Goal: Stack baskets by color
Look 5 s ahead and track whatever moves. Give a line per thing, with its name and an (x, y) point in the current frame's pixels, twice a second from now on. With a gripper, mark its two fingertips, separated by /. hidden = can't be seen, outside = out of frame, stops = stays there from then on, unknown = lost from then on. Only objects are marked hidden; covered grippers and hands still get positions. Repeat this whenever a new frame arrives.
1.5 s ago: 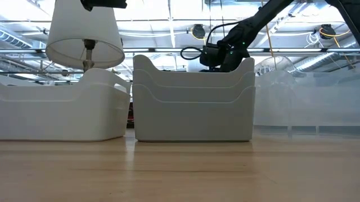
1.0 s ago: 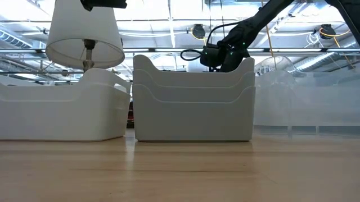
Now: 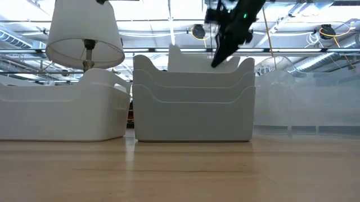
white plastic basket: (204, 68) (208, 46) (212, 23) (213, 12) (213, 11) (214, 13) (214, 13) (211, 11) (200, 2) (142, 0) (101, 0)
robot's right gripper: (213, 64)/(213, 64) (222, 51)/(222, 51) (234, 26)/(234, 26) outside outside (232, 4)/(232, 4) (232, 4)/(232, 4) (231, 3)/(231, 3) outside outside outside

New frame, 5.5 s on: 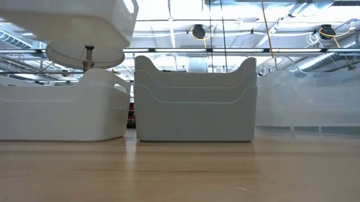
white plastic basket: (63, 10) (52, 40) (53, 54) (54, 63) (55, 70) (54, 79) (53, 91) stops
robot's left gripper: outside (37, 5)/(37, 5) (47, 22)/(46, 21) (50, 39)/(50, 38) (48, 39)/(46, 38) (55, 40)/(48, 37) (76, 21)/(65, 11) outside outside outside (137, 13)/(136, 12)
robot's right gripper: outside outside outside outside outside outside outside outside outside outside (273, 11)/(273, 11)

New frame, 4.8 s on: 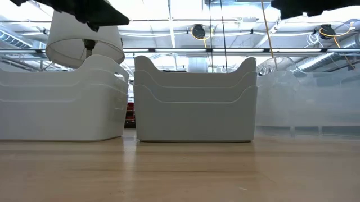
robot's right gripper: outside (271, 15)/(271, 15) (274, 22)/(274, 22) (269, 25)/(269, 25) (273, 33)/(273, 33) (273, 37)/(273, 37) (274, 37)/(274, 37) (282, 24)/(282, 24) (287, 25)/(287, 25) (283, 43)/(283, 43) (284, 52)/(284, 52)

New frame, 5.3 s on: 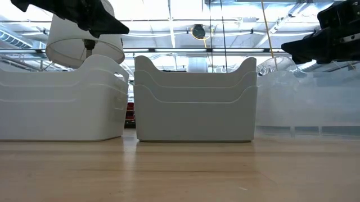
robot's left gripper: (135, 21)/(135, 20) (132, 22)/(132, 21) (132, 22)/(132, 21) (131, 25)/(131, 24) (119, 26)/(118, 25) (102, 28)/(101, 27) (98, 38)/(97, 38) (94, 21)/(93, 21) (87, 24)/(87, 24) (87, 33)/(86, 32) (90, 34)/(89, 34)
robot's right gripper: (284, 54)/(284, 54) (283, 56)/(283, 56) (285, 54)/(285, 54) (287, 54)/(287, 54) (286, 47)/(286, 47) (286, 41)/(286, 41) stops

